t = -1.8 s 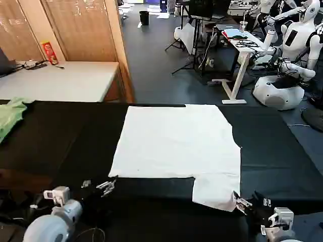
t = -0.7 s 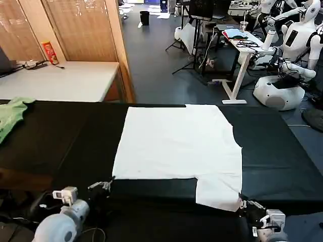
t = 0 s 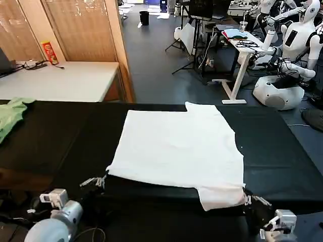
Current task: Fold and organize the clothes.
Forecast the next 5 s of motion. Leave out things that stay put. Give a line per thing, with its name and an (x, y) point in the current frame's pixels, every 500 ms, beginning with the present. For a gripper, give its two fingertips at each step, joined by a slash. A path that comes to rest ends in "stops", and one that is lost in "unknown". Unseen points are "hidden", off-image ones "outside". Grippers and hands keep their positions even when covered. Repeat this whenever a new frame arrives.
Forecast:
white printed T-shirt: (182, 153) (180, 143) (179, 137) (180, 137) (180, 137) (180, 137) (180, 137) (178, 144) (177, 152) (176, 155) (175, 156)
robot's left gripper: (110, 168)/(110, 168) (109, 149)/(109, 149) (112, 142)/(112, 142) (108, 139)/(123, 138) (107, 149)/(122, 148) (112, 153)/(119, 153) (115, 154)/(115, 154) (108, 161)/(108, 161) (102, 175)/(102, 175) (88, 180)/(106, 183) (90, 163)/(109, 164)
robot's right gripper: (242, 173)/(243, 173) (235, 149)/(235, 149) (231, 144)/(231, 145) (224, 147)/(240, 147) (226, 158)/(242, 157) (225, 164)/(238, 164) (232, 164)/(233, 164) (238, 177)/(239, 176) (237, 186)/(238, 185) (229, 189)/(249, 187) (229, 155)/(248, 153)

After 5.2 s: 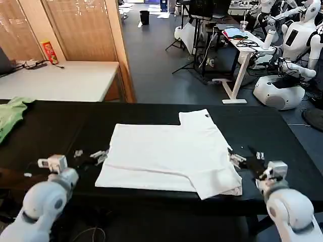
white printed T-shirt: (175, 156) (175, 156) (175, 156) (175, 156) (175, 156) (175, 157) (173, 158) (171, 159) (170, 163) (169, 168) (169, 169)
robot's left gripper: (94, 144)/(111, 144) (108, 121)/(123, 121) (112, 116)/(125, 115) (114, 121)/(127, 120) (119, 124)/(121, 124) (120, 123)/(122, 123) (118, 120)/(119, 120) (107, 127)/(109, 127) (102, 143)/(104, 144) (99, 154)/(101, 155) (98, 160)/(103, 161)
robot's right gripper: (229, 138)/(247, 136) (219, 117)/(233, 116) (210, 114)/(223, 113) (205, 118)/(219, 118) (206, 119)/(212, 118) (209, 117)/(209, 117) (211, 112)/(212, 112) (224, 123)/(226, 123) (227, 144)/(228, 144) (227, 156)/(228, 156) (227, 164)/(228, 163)

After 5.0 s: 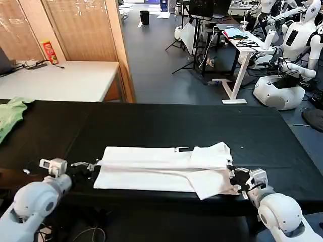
robot's left gripper: (98, 160)/(103, 161) (95, 162)/(111, 166) (96, 139)/(111, 140) (105, 146)/(115, 145) (110, 148)/(112, 147) (111, 149)/(111, 149) (100, 146)/(115, 145) (96, 144)/(110, 142) (95, 157)/(110, 155) (102, 164)/(106, 164) (102, 165)/(106, 164)
robot's right gripper: (227, 164)/(228, 163) (222, 166)/(239, 161) (218, 141)/(235, 139) (212, 142)/(228, 141) (212, 144)/(224, 144) (220, 144)/(221, 144) (210, 145)/(226, 145) (215, 143)/(232, 141) (220, 145)/(237, 143) stops

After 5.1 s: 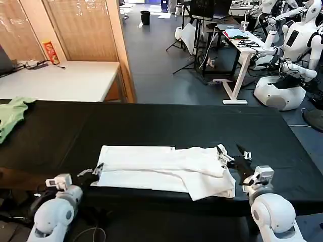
white printed T-shirt: (165, 169) (143, 166) (127, 164) (142, 165) (150, 166) (153, 166) stops
robot's left gripper: (103, 165)/(105, 165) (86, 157)/(86, 157) (69, 151)/(69, 151) (118, 148)/(118, 148) (158, 152)/(158, 152) (171, 155)/(171, 155) (168, 154)/(184, 156) (168, 145)/(185, 148) (124, 132)/(141, 137) (119, 137)/(137, 142) (118, 138)/(136, 144)
robot's right gripper: (218, 144)/(236, 142) (219, 144)/(237, 143) (219, 144)/(237, 143) (222, 146)/(240, 145) (221, 148)/(240, 147) (218, 150)/(236, 149) (217, 151)/(235, 150) (208, 150)/(225, 147) (173, 151)/(188, 145) (166, 155)/(181, 146) (179, 147)/(195, 141)

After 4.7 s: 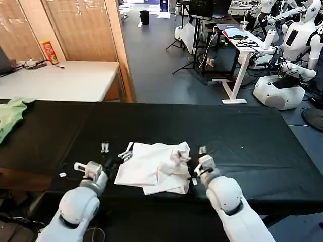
white printed T-shirt: (155, 167) (155, 167) (155, 167) (155, 167) (155, 167) (155, 167) (155, 167) (155, 167) (153, 166) (132, 161) (96, 150)
robot's left gripper: (119, 138)/(136, 143) (116, 139)/(134, 144) (114, 142)/(132, 147) (114, 145)/(131, 150) (113, 145)/(130, 149) (111, 146)/(129, 149) (116, 153)/(131, 152) (120, 160)/(131, 156) (128, 158)/(128, 158) (115, 150)/(115, 150) (68, 133)/(68, 133)
robot's right gripper: (176, 150)/(191, 142) (166, 153)/(181, 146) (151, 166)/(166, 155) (160, 164)/(161, 164) (166, 173)/(181, 162) (176, 175)/(194, 167) (186, 168)/(204, 164) (201, 158)/(220, 156) (202, 156)/(221, 155) (207, 158)/(226, 156) (206, 158)/(224, 157)

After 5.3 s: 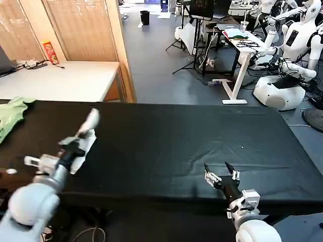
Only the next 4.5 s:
white printed T-shirt: (84, 142) (104, 149) (125, 157) (130, 159) (131, 159) (132, 159) (155, 157) (160, 156) stops
robot's left gripper: (78, 126)/(78, 126) (134, 145)/(150, 149) (136, 142)/(153, 148) (128, 144)/(146, 149) (125, 144)/(142, 149) (124, 146)/(142, 151) (124, 149)/(142, 153) (119, 147)/(137, 151) (109, 154)/(128, 157) (98, 181)/(118, 182)
robot's right gripper: (206, 160)/(224, 159) (199, 162)/(216, 161) (172, 159)/(188, 157) (163, 157)/(169, 157) (163, 158)/(164, 158) (165, 158)/(165, 158) (191, 151)/(191, 151) (196, 149)/(211, 143) (211, 157)/(230, 153) (219, 182)/(240, 179)

